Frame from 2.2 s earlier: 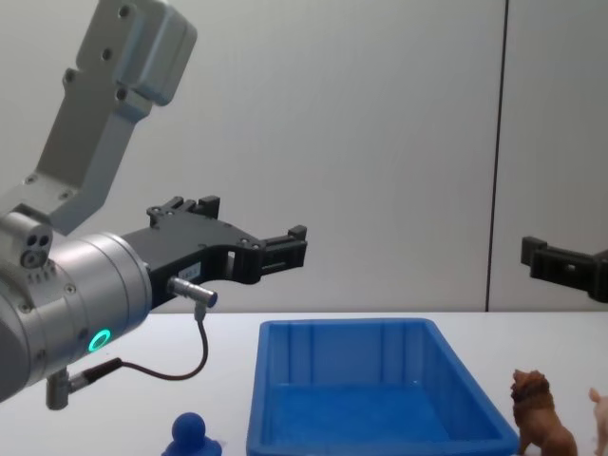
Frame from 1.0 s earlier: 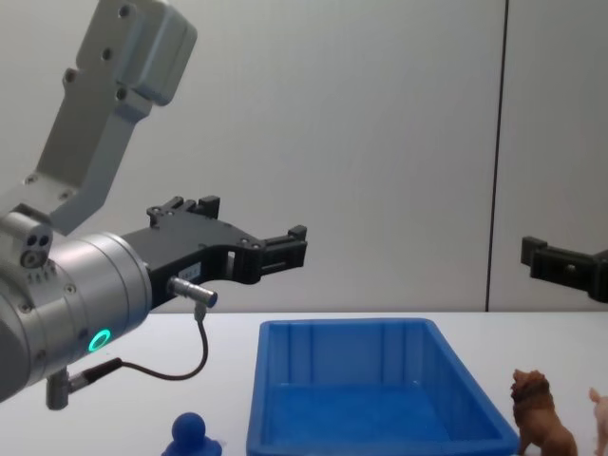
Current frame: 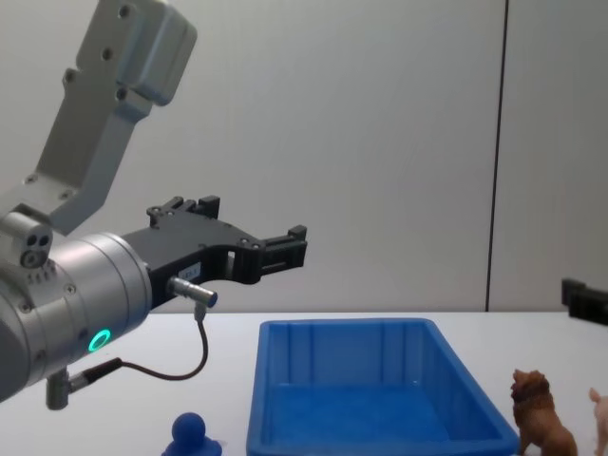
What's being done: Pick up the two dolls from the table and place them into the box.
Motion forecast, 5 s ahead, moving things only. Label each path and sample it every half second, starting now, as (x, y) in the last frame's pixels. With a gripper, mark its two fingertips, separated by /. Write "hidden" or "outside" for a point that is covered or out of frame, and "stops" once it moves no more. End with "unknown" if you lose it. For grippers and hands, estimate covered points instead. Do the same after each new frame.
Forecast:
pink toy pig: (602, 421) (602, 421) (602, 421) (601, 420) (598, 406) (563, 342) (478, 360) (408, 410) (394, 424) (384, 435) (384, 435)
robot's right gripper: (565, 294)/outside (589, 365)/outside outside outside outside (570, 368)/(602, 361) (477, 316)/(507, 306) (376, 316)/(435, 294) (402, 312)/(478, 288) (473, 326)/(554, 304) (515, 372)/(600, 348)

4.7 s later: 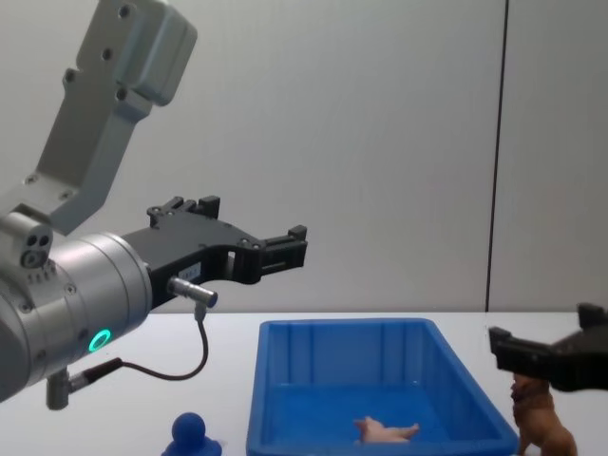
pink toy pig: (384, 435) (384, 435) (384, 435) (384, 435) (384, 435) (384, 435) (377, 436) (350, 439) stops
brown toy lion: (541, 420) (541, 420) (541, 420) (541, 397) (532, 360) (489, 273) (409, 290) (329, 396) stops
robot's left gripper: (213, 208)/(294, 238) (213, 208)/(294, 238) (213, 208)/(294, 238) (213, 208)/(294, 238) (213, 208)/(294, 238) (213, 208)/(294, 238) (213, 208)/(294, 238) (213, 208)/(294, 238) (213, 208)/(294, 238) (209, 212)/(290, 242) (170, 241)/(250, 270)
robot's right gripper: (494, 344)/(578, 321) (523, 398)/outside outside/(593, 437) outside (539, 395)/(561, 388) (485, 308)/(507, 301) (415, 302)/(443, 292) (397, 306)/(458, 286) (455, 299)/(533, 280) (499, 298)/(583, 280) (512, 297)/(598, 280)

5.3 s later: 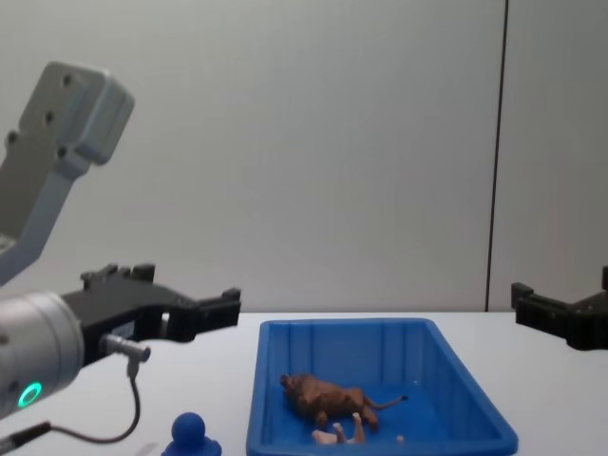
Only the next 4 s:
pink toy pig: (350, 439) (350, 439) (350, 439) (350, 439) (350, 439) (350, 439) (350, 439) (359, 437) (366, 436)
blue rubber duck: (191, 441) (191, 441) (191, 441) (188, 440) (189, 431) (212, 371) (261, 296) (294, 366) (311, 430)
robot's left gripper: (148, 276)/(228, 301) (138, 338)/(215, 362) (142, 377)/(215, 403) (150, 408)/(204, 429) (171, 410)/(194, 419) (199, 350)/(217, 357) (250, 269)/(262, 273) (292, 227)/(335, 240) (296, 212)/(369, 233)

